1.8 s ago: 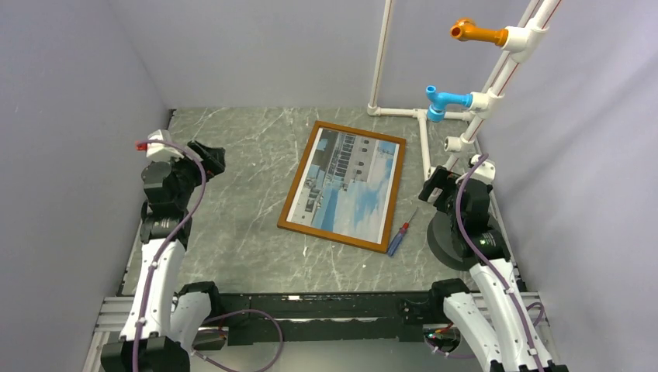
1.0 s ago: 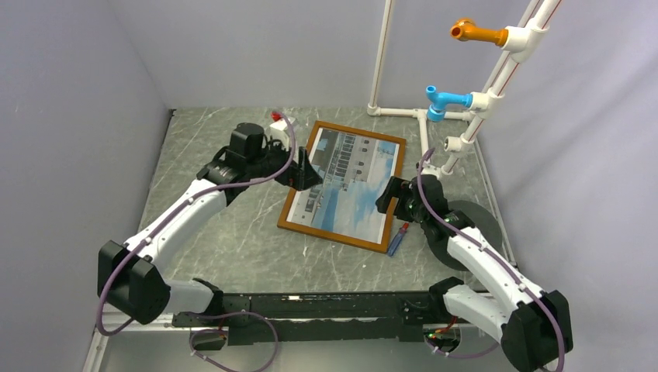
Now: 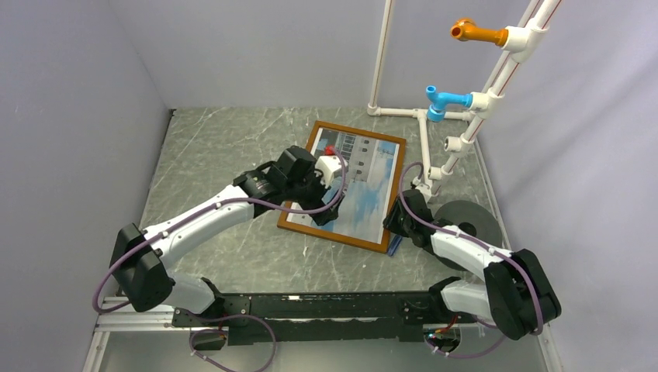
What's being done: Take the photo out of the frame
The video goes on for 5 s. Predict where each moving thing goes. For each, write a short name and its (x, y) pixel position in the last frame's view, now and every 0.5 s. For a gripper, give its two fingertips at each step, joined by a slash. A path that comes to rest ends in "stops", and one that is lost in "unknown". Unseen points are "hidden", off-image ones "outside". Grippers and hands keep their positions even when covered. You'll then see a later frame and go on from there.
wooden picture frame with photo: (347, 183) (347, 184) (347, 185) (346, 184) (343, 185) (341, 186) (340, 186) (337, 188) (334, 190) (331, 183) (315, 164)
robot's left gripper: (320, 193)/(337, 216) (331, 206)/(346, 233) (342, 226)/(349, 257) (340, 228)/(346, 257) (338, 227)/(347, 253) (320, 238)/(342, 262) (321, 247)/(343, 269) (332, 236)/(347, 263) (347, 235)/(354, 256) (347, 228)/(348, 232) (324, 199)/(330, 204)
robot's right gripper: (385, 221)/(394, 224) (385, 220)/(391, 223) (386, 221)/(392, 223) (382, 221)/(388, 223) (375, 213)/(378, 214) (367, 223)/(382, 230) (373, 228)/(377, 230) (374, 232)/(376, 233) (372, 230)/(375, 232) (364, 206)/(389, 214) (392, 193)/(422, 199)

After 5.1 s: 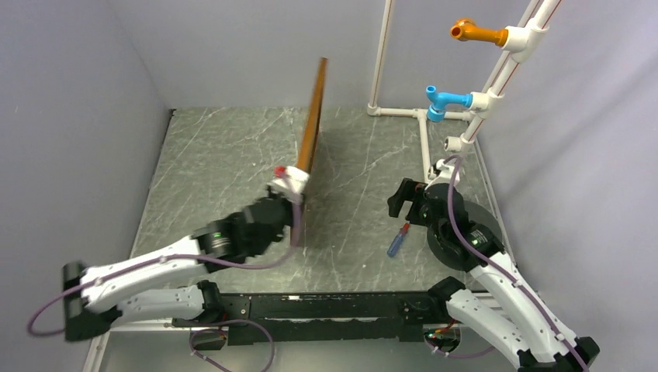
wooden picture frame with photo: (309, 157) (291, 167) (286, 182) (289, 199) stops
blue and red screwdriver: (402, 234) (402, 234) (402, 234) (402, 234) (402, 234) (397, 232) (362, 218) (321, 225) (314, 223) (314, 214) (312, 207)
robot's left gripper: (301, 192)/(308, 196) (273, 210)/(280, 210) (267, 225)/(272, 223) (233, 251)/(260, 241) (225, 240)/(254, 235) (279, 164)/(311, 175) (287, 181)/(310, 181) (310, 204)/(322, 194) (318, 198)/(318, 198) (316, 187)/(316, 187) (312, 183)/(312, 183)
robot's right gripper: (390, 199)/(420, 205) (373, 211)/(401, 215) (353, 223)/(378, 226) (353, 224)/(379, 226) (382, 220)/(411, 230) (396, 240)/(402, 243) (360, 227)/(364, 227) (319, 232)/(321, 231) (304, 233)/(321, 226) (307, 223)/(325, 214) (305, 210)/(316, 205)

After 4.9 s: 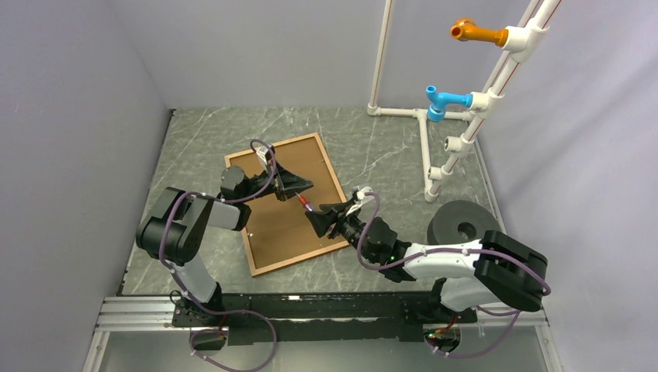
blue and red screwdriver: (308, 208) (339, 202) (353, 206) (343, 219) (342, 215) (334, 209) (337, 191) (346, 194) (345, 194) (343, 194) (346, 199)
robot's left gripper: (313, 184)/(313, 184) (309, 192)/(312, 181) (303, 169)/(314, 178) (329, 211)/(332, 235) (328, 221)/(328, 222) (327, 213)/(327, 214) (322, 197)/(328, 213) (295, 197)/(305, 203) (292, 253)/(301, 254) (306, 261)/(316, 259) (307, 255)/(319, 252)
robot's right gripper: (306, 211)/(319, 205) (314, 209)/(320, 207) (356, 206)/(361, 204) (342, 224)/(345, 223) (332, 216)/(343, 211) (326, 206)/(333, 203) (327, 191)/(332, 190) (344, 195)/(351, 194) (340, 190)/(347, 188) (339, 193)/(345, 191) (339, 196)/(345, 194)

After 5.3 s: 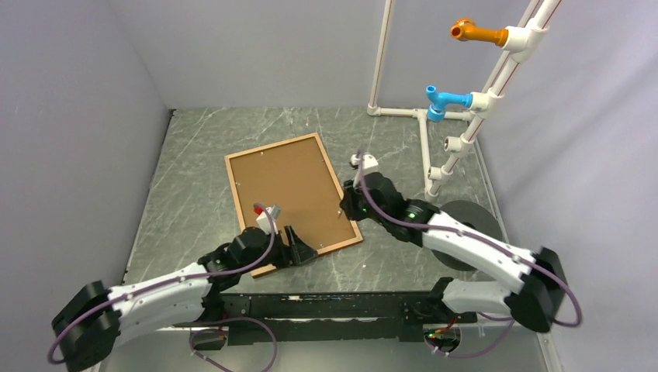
wooden picture frame with photo: (289, 199) (289, 199) (289, 199) (289, 199) (289, 199) (292, 195) (295, 191) (300, 192) (300, 192) (297, 194) (293, 199)
blue and red screwdriver: (350, 203) (371, 216) (384, 221) (391, 221) (391, 223) (396, 224) (400, 224) (401, 224) (398, 225) stops
robot's left gripper: (302, 253)/(316, 252) (282, 256)/(304, 260) (288, 244)/(311, 260) (299, 247)/(313, 266) (304, 254)/(308, 259) (308, 252)/(312, 255) (340, 230)/(345, 230) (325, 234)/(343, 241) (323, 245)/(342, 258) (329, 252)/(329, 252) (346, 249)/(346, 249)
robot's right gripper: (343, 203)/(349, 201) (365, 216)/(372, 215) (376, 216)/(383, 215) (384, 218)/(392, 217) (381, 221)/(388, 220) (381, 222)/(388, 221) (394, 221)/(401, 221) stops

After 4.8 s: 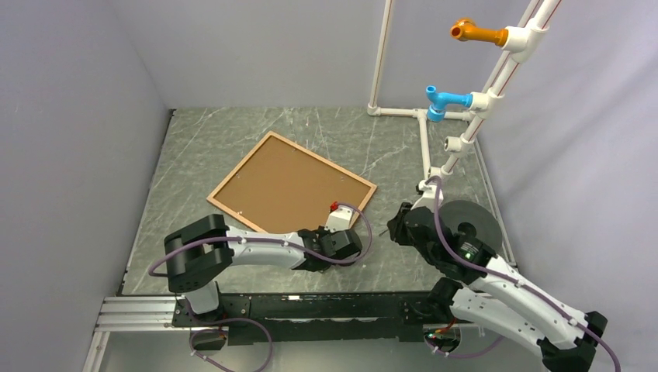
wooden picture frame with photo: (293, 195) (296, 201) (301, 206) stops
blue and red screwdriver: (397, 226) (390, 218) (383, 207) (372, 194) (369, 193) (367, 192) (366, 197) (372, 195) stops
robot's left gripper: (335, 251)/(335, 251) (356, 251)/(357, 251) (317, 260)/(340, 264) (290, 267)/(313, 270) (296, 270)/(318, 274) (302, 267)/(325, 271) (310, 264)/(332, 268) stops
robot's right gripper: (391, 222)/(398, 223) (392, 219)/(399, 220) (380, 208)/(387, 208) (367, 191)/(374, 189) (366, 187)/(372, 186) (364, 192)/(371, 191) (363, 199)/(369, 198) (366, 190)/(373, 190) (369, 192)/(375, 191) (368, 194)/(375, 193) (363, 193)/(369, 193)

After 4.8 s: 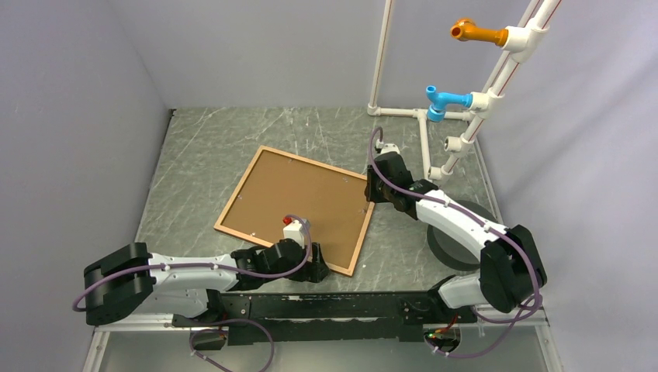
wooden picture frame with photo: (301, 207) (301, 207) (301, 207) (301, 206) (303, 201) (287, 211) (290, 209) stops
blue and red screwdriver: (372, 194) (374, 195) (385, 202) (391, 209) (388, 212) (385, 210) (382, 212) (386, 214) (392, 216) (390, 218) (388, 220)
robot's left gripper: (308, 267)/(329, 271) (302, 267)/(326, 273) (295, 234)/(318, 254) (302, 245)/(318, 269) (317, 243)/(327, 256) (332, 242)/(336, 246) (338, 235)/(343, 237) (342, 228)/(356, 232) (317, 231)/(340, 248) (296, 252)/(314, 271) (301, 254)/(306, 259)
robot's right gripper: (366, 193)/(373, 192) (368, 193)/(375, 193) (382, 202)/(389, 201) (385, 205)/(392, 205) (382, 210)/(389, 210) (381, 207)/(387, 207) (376, 210)/(383, 210) (381, 210)/(388, 210) (388, 212)/(395, 212) (383, 215)/(390, 215) (382, 217)/(389, 217)

